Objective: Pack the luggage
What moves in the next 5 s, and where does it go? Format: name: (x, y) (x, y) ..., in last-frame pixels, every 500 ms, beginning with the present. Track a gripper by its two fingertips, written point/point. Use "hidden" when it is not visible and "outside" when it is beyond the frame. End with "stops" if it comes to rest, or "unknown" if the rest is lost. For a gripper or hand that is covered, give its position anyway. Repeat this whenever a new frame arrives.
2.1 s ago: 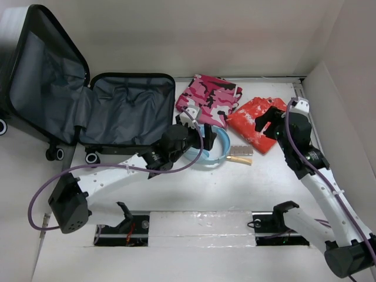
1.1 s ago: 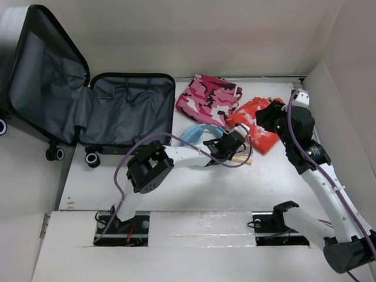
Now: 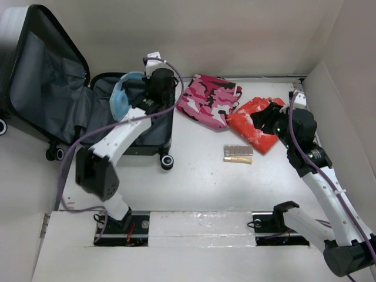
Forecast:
light blue headphones: (133, 96) (129, 121) (131, 123) stops
gold cosmetic tube: (238, 160) (238, 160) (238, 160) (232, 160) (227, 160) (227, 157) (227, 157) (227, 157) (228, 158) stops
robot's left gripper: (154, 84)/(157, 83) (137, 105)/(154, 100) (198, 131)/(215, 132) (200, 142)/(214, 143) (198, 137)/(213, 139) (192, 134)/(207, 135) (180, 125)/(195, 125) (182, 128)/(197, 128) (181, 129)/(196, 130) (188, 131)/(202, 134) (213, 148)/(225, 155)
robot's right gripper: (253, 113)/(261, 115) (240, 141)/(250, 143) (240, 154)/(250, 157) (231, 153)/(241, 156) (229, 158)/(239, 159) (218, 164)/(227, 163) (215, 159)/(224, 158) (209, 153)/(218, 151) (210, 157)/(220, 155) (223, 147)/(235, 146) (258, 128)/(261, 129)

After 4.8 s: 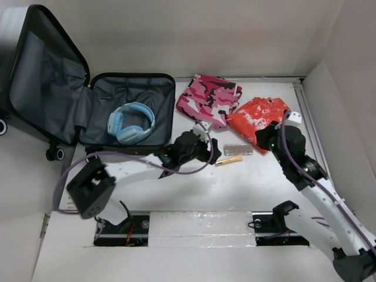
gold cosmetic tube: (229, 160) (229, 160) (230, 157) (209, 135) hidden hidden hidden hidden hidden hidden hidden
brown eyeshadow palette: (238, 150) (238, 149) (236, 145) (235, 143) (235, 143) (235, 143) (235, 143) (234, 144) (233, 146) (227, 149) (206, 139)
robot's left gripper: (207, 145)/(220, 152) (221, 151)/(230, 158) (226, 158)/(228, 160) (211, 147)/(213, 148) (148, 115)/(165, 108) (163, 126)/(179, 122) (167, 128)/(182, 125) (168, 126)/(183, 124) (168, 124)/(182, 122) (168, 125)/(182, 123) (166, 123)/(180, 121)
robot's right gripper: (257, 131)/(257, 131) (254, 130)/(259, 131) (252, 131)/(257, 132) (251, 131)/(257, 132) (243, 137)/(252, 138) (232, 140)/(243, 142) (230, 134)/(241, 137) (224, 147)/(236, 149) (227, 140)/(241, 142) (220, 147)/(234, 148) (217, 150)/(227, 151)

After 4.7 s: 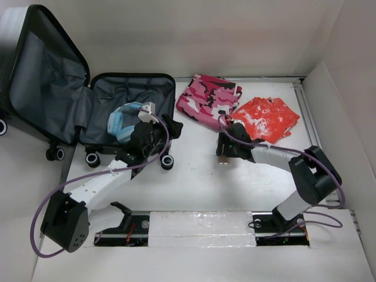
brown eyeshadow palette: (224, 151) (193, 131) (162, 110) (143, 107) (135, 119) (135, 119) (135, 119) (135, 119) (135, 119) (135, 119) hidden
pink camouflage garment: (209, 101) (209, 101) (209, 101) (209, 101) (209, 101) (209, 101) (212, 99) (214, 91) (179, 92) (145, 102) (134, 105)
robot's left gripper: (168, 126)/(182, 124) (159, 120)/(173, 116) (139, 115)/(151, 110) (147, 121)/(161, 114) (197, 115)/(208, 111) (199, 123)/(208, 113) (204, 117)/(206, 116) (208, 90)/(210, 88) (165, 84)/(167, 84) (112, 91)/(114, 90) (100, 101)/(118, 88)
robot's right gripper: (218, 152)/(230, 153) (216, 148)/(226, 149) (187, 126)/(197, 126) (170, 107)/(185, 107) (223, 131)/(238, 132) (232, 137)/(247, 137) (239, 140)/(253, 140) (240, 139)/(254, 137) (229, 135)/(243, 133) (226, 139)/(239, 136) (226, 142)/(240, 139)

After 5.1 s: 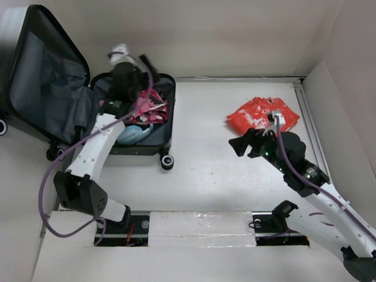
orange and white garment: (263, 122) (264, 122) (265, 122) (261, 122) (236, 116) (183, 106) (137, 98) (131, 100) (131, 100) (131, 100) (134, 99)
small astronaut-print suitcase: (83, 95) (83, 95) (83, 95) (83, 95) (83, 95) (83, 95) (83, 95) (83, 95) (83, 95) (83, 95) (112, 95)
robot's left gripper: (134, 79)/(155, 70) (227, 124)/(246, 124) (236, 134)/(252, 128) (245, 130)/(247, 130) (211, 102)/(213, 102) (124, 82)/(126, 81) (108, 104)/(110, 102) (57, 111)/(72, 92) (42, 144)/(54, 123) (25, 134)/(29, 126) (91, 118)/(94, 116)
robot's right gripper: (230, 139)/(244, 137) (273, 118)/(288, 118) (258, 127)/(274, 127) (258, 129)/(273, 128) (258, 130)/(273, 128) (253, 131)/(267, 128) (244, 135)/(258, 131) (224, 149)/(236, 144) (213, 158)/(223, 150) (213, 160)/(223, 152) (210, 160)/(221, 153)

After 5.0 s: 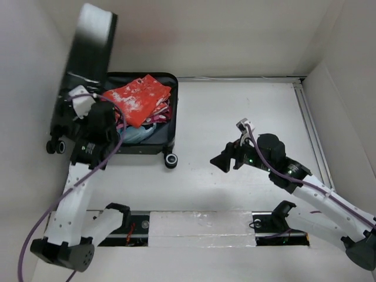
small astronaut-print suitcase: (113, 95) (118, 102) (121, 104) (122, 105) (126, 105) (140, 106) (151, 107) (151, 107) (164, 111) (187, 118) (183, 127)
robot's left gripper: (92, 118)/(94, 116) (164, 130)/(182, 134) (212, 119)/(226, 133) (79, 61)/(81, 60) (70, 87)/(72, 86) (113, 75)/(115, 74) (136, 79)/(139, 77) (92, 87)/(93, 86) (120, 114)/(121, 113) (152, 137)/(153, 136) (143, 161)/(147, 157)
robot's right gripper: (210, 160)/(220, 153) (210, 144)/(223, 139) (223, 128)/(227, 127) (217, 134)/(217, 134) (212, 136)/(212, 136) (219, 115)/(227, 116) (234, 120)/(239, 122) (222, 128)/(222, 128) (220, 126)/(220, 126) (235, 104)/(235, 104) (214, 82)/(218, 82)

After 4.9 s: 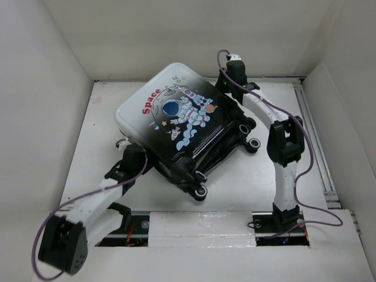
small astronaut-print suitcase: (183, 127) (185, 129) (187, 130) (185, 128) (187, 122) (194, 118) (198, 115) (203, 112) (204, 112) (203, 111) (198, 109)
robot's left gripper: (151, 161)/(153, 160) (129, 129)/(133, 125) (113, 72)/(117, 66) (132, 103)/(135, 99) (140, 132)/(142, 128) (150, 156)/(156, 150) (145, 144)/(154, 137) (136, 100)/(146, 91) (129, 75)/(136, 65) (158, 89)/(165, 83) (145, 109)/(149, 103)
robot's right gripper: (215, 86)/(216, 86) (238, 76)/(242, 77) (241, 151)/(241, 151) (230, 148)/(230, 148) (237, 115)/(237, 115) (233, 74)/(243, 75) (215, 150)/(219, 146) (229, 152)/(231, 152) (243, 147)/(243, 147) (239, 142)/(243, 143) (234, 133)/(238, 133)

